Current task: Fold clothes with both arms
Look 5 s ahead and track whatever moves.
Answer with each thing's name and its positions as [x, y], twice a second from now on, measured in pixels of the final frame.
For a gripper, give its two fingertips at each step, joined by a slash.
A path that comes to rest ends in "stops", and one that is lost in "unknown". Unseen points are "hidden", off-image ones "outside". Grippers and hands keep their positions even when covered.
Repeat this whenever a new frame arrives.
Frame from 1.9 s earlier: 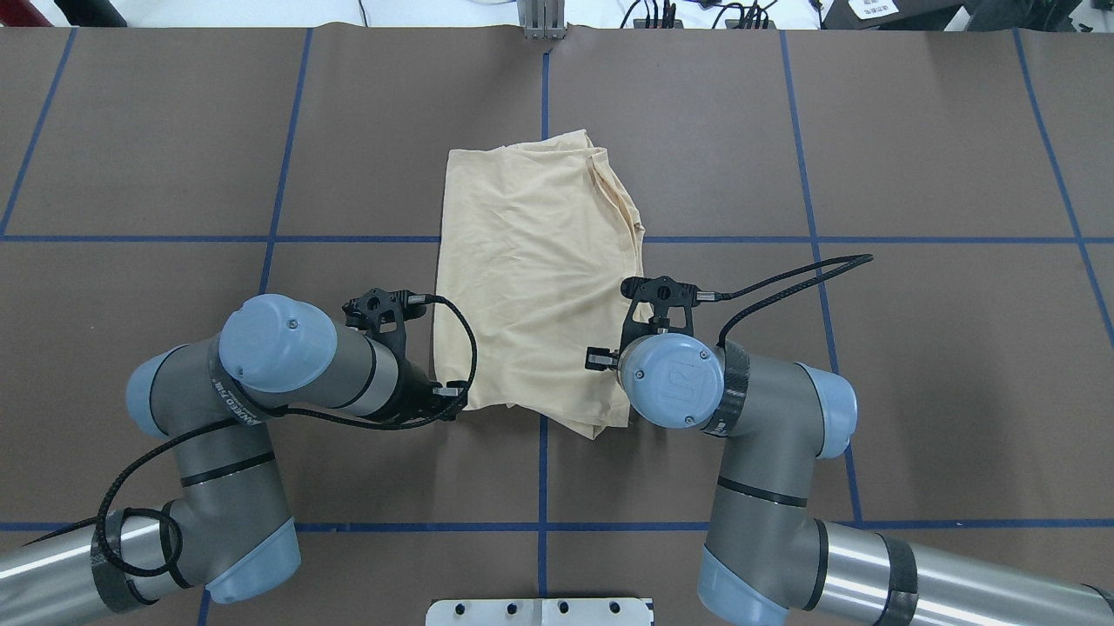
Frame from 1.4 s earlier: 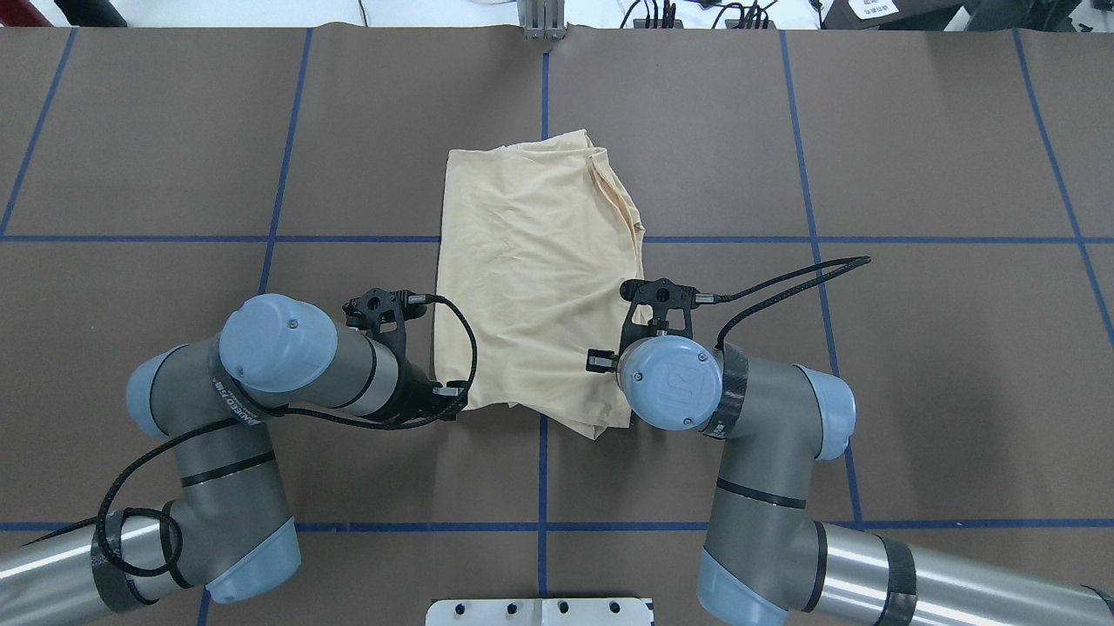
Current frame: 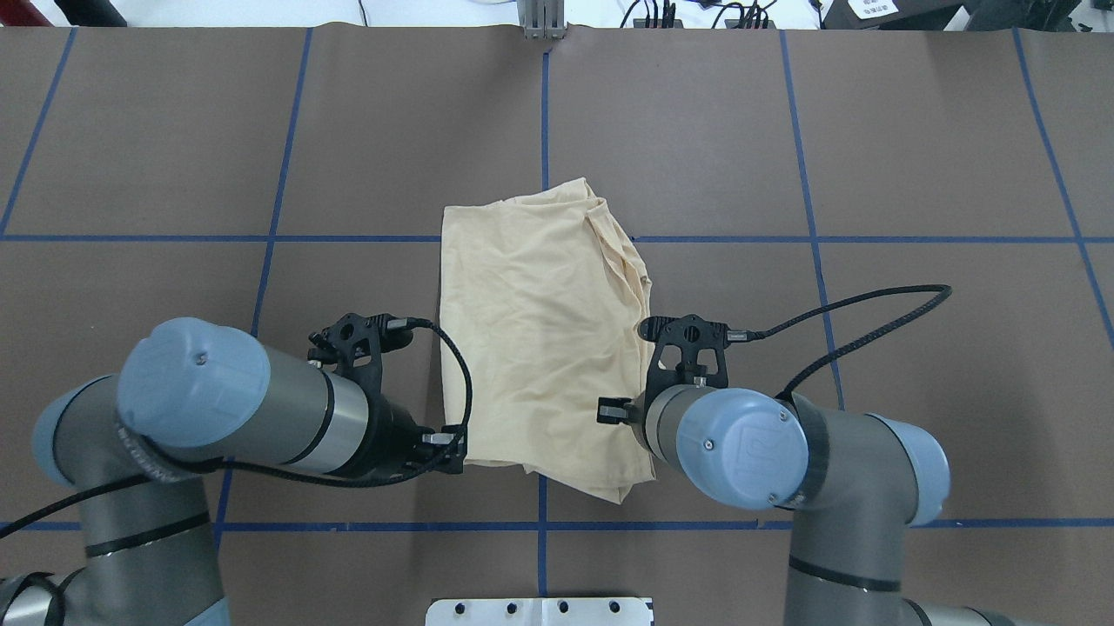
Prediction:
cream cloth garment: [543, 339] [543, 394] [543, 376] [543, 349] [542, 329] [541, 319] stops
robot's left gripper: [459, 456]/[461, 456] [448, 527]/[450, 526] [450, 456]/[451, 456] [451, 364]/[453, 364] [447, 309]/[448, 309] [444, 274]/[445, 274] [430, 264]/[434, 264] [393, 241]/[441, 246] [373, 236]/[435, 246] stops
robot's right gripper: [633, 400]/[635, 400] [641, 454]/[643, 454] [635, 400]/[637, 400] [625, 321]/[627, 322] [615, 283]/[617, 283] [611, 261]/[613, 261] [610, 253]/[619, 254] [576, 225]/[637, 231] [557, 288]/[623, 289] [565, 335]/[605, 332] [592, 300]/[592, 300]

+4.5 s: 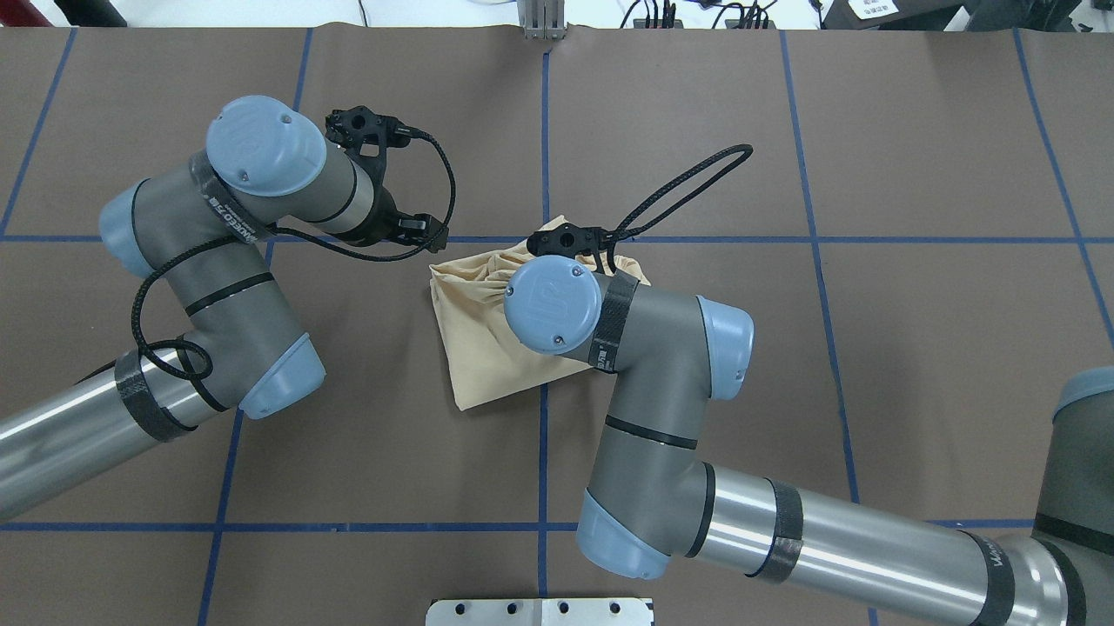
robot's left gripper: [373, 235]/[435, 245] [374, 234]/[436, 244] [369, 236]/[432, 246] [368, 237]/[431, 246] [353, 233]/[417, 241] [264, 176]/[333, 197] [42, 108]/[114, 143] outside outside outside outside
robot's right gripper: [565, 335]/[606, 332] [592, 301]/[592, 301] [588, 234]/[588, 234] [596, 185]/[597, 185] [601, 170]/[637, 171] [728, 141]/[799, 137] [966, 176]/[1038, 161] outside outside outside outside

